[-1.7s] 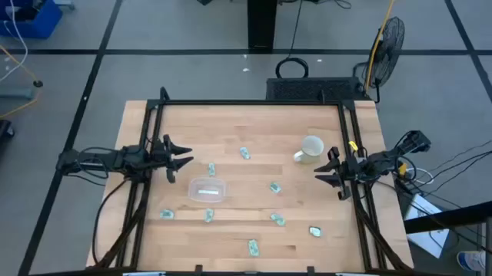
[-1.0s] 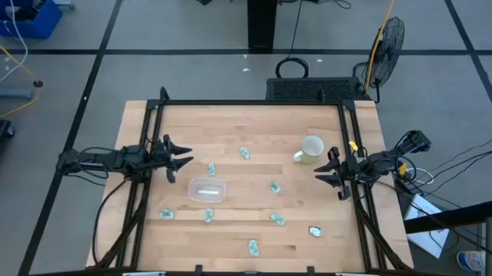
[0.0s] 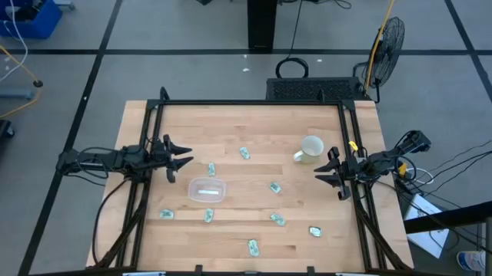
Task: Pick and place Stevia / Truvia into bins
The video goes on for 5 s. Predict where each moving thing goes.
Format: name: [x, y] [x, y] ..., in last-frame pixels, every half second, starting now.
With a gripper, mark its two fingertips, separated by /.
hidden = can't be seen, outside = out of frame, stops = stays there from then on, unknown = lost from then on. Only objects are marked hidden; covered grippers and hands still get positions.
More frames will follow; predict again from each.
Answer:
robot's left gripper: [192, 150]/[193, 158] [192, 150]/[193, 158] [192, 150]/[193, 158] [192, 150]/[193, 158] [191, 148]/[192, 154] [184, 136]/[185, 143] [182, 132]/[185, 138] [184, 133]/[186, 141] [200, 146]/[203, 154] [203, 148]/[207, 155] [207, 156]/[211, 162]
robot's right gripper: [316, 176]/[315, 171] [316, 176]/[315, 171] [316, 176]/[315, 171] [316, 176]/[315, 171] [316, 176]/[315, 171] [316, 176]/[315, 171] [317, 174]/[316, 170] [325, 167]/[322, 164] [328, 159]/[325, 155] [327, 146]/[328, 141] [310, 147]/[313, 140]

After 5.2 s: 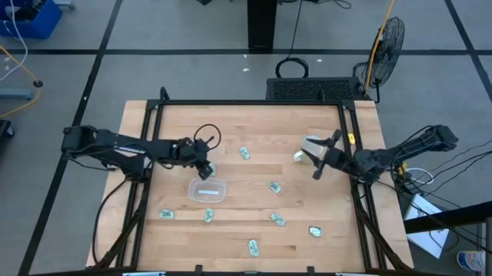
green sweetener packet: [211, 169] [211, 169] [211, 168] [213, 186] [217, 190] [218, 190] [218, 189] [218, 189] [218, 189] [218, 189] hidden
green sweetener packet: [275, 187] [275, 187] [275, 187] [275, 187] [275, 187] [275, 187] [275, 187] [275, 187] [275, 187] [275, 186] [258, 172]
robot's left gripper: [206, 157]/[210, 163] [208, 161]/[212, 166] [209, 163]/[209, 164] [218, 179]/[218, 180] [215, 188]/[215, 188] [218, 182]/[218, 183] [218, 180]/[220, 185] [227, 169]/[228, 174] [229, 164]/[230, 170] [229, 164]/[230, 170] [232, 170]/[233, 175]
robot's right gripper: [302, 147]/[306, 138] [301, 139]/[306, 131] [302, 136]/[307, 129] [302, 136]/[307, 129] [302, 135]/[307, 128] [292, 144]/[297, 135] [276, 165]/[278, 155] [274, 190]/[274, 181] [271, 185]/[272, 177] [271, 181]/[271, 181] [256, 167]/[256, 167]

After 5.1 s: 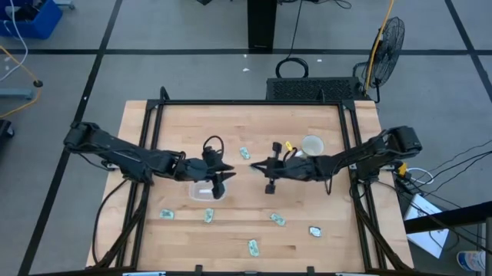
green sweetener packet: [254, 168] [250, 166] [248, 159] [247, 157] [247, 156] [246, 155] [245, 155] [229, 163] hidden hidden hidden
robot's left gripper: [234, 167]/[236, 172] [244, 162]/[246, 167] [244, 155]/[246, 159] [247, 153]/[248, 158] [246, 152]/[248, 157] [246, 151]/[248, 156] [248, 153]/[248, 154] [234, 163]/[234, 163] [203, 186]/[203, 186] [202, 196]/[203, 196] [209, 195]/[211, 196]
robot's right gripper: [251, 165]/[251, 165] [248, 162]/[248, 162] [247, 156]/[247, 156] [247, 155]/[247, 155] [248, 154]/[248, 154] [247, 153]/[247, 153] [246, 157]/[247, 155] [251, 158]/[254, 149] [254, 167]/[256, 159] stops

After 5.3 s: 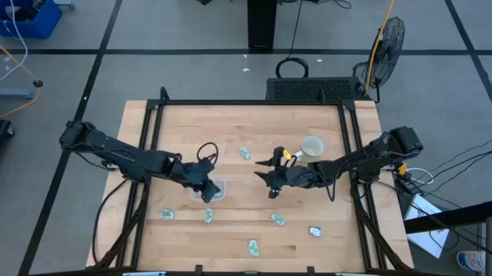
green sweetener packet: [244, 153] [244, 153] [244, 153] hidden hidden [239, 167] [219, 193] [206, 188] stops
robot's left gripper: [220, 189]/[220, 190] [224, 170]/[226, 172] [224, 163]/[225, 164] [224, 165]/[225, 167] [224, 167]/[225, 168] [223, 168]/[224, 170] [204, 145]/[205, 146] [198, 143]/[199, 144] [199, 146]/[200, 148] [182, 178]/[182, 180] [164, 204]/[166, 206]
robot's right gripper: [255, 171]/[256, 163] [252, 175]/[252, 167] [243, 163]/[244, 156] [242, 160]/[243, 153] [245, 155]/[245, 155] [241, 171]/[241, 171] [220, 195]/[220, 195] [210, 188]/[210, 188] [212, 189]/[211, 185] [227, 185]/[226, 181] [260, 181]/[258, 177]

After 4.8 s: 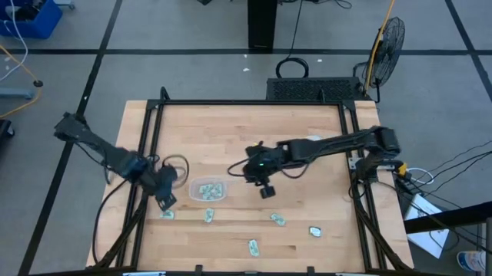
green sweetener packet: [167, 214] hidden hidden hidden hidden hidden hidden hidden hidden hidden [201, 186]
robot's left gripper: [169, 197]/[170, 199] [164, 207]/[165, 208] [158, 207]/[164, 212] [158, 209]/[164, 216] [163, 213]/[163, 213] [198, 193]/[198, 193] [198, 183]/[198, 184] [197, 181]/[198, 187] [220, 185]/[221, 191] [229, 201]/[230, 207] [210, 215]/[213, 220]
robot's right gripper: [248, 182]/[246, 177] [266, 179]/[265, 175] [274, 176]/[272, 171] [273, 176]/[272, 171] [273, 176]/[272, 171] [273, 176]/[272, 171] [273, 176]/[272, 171] [273, 176]/[272, 171] [274, 178]/[273, 173] [275, 185]/[274, 180] [276, 188]/[275, 183]

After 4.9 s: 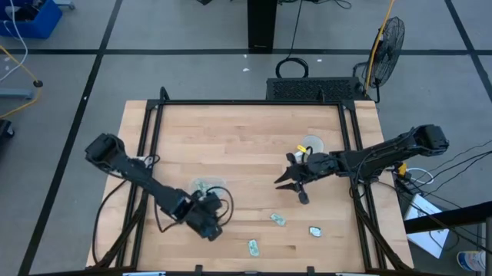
robot's left gripper: [218, 214]/[220, 219] [202, 219]/[206, 223] [201, 220]/[205, 225] [202, 217]/[205, 222] [206, 212]/[211, 221] [204, 214]/[208, 220] [204, 217]/[204, 217] [210, 203]/[210, 203] [207, 184]/[207, 186] [206, 179]/[208, 187] [216, 172]/[218, 180]
robot's right gripper: [276, 188]/[275, 183] [275, 185]/[274, 180] [269, 172]/[268, 167] [269, 170]/[268, 165] [269, 170]/[268, 166] [269, 171]/[268, 166] [269, 171]/[268, 166] [269, 171]/[268, 166] [270, 172]/[269, 167] [273, 180]/[271, 175] [278, 216]/[274, 206]

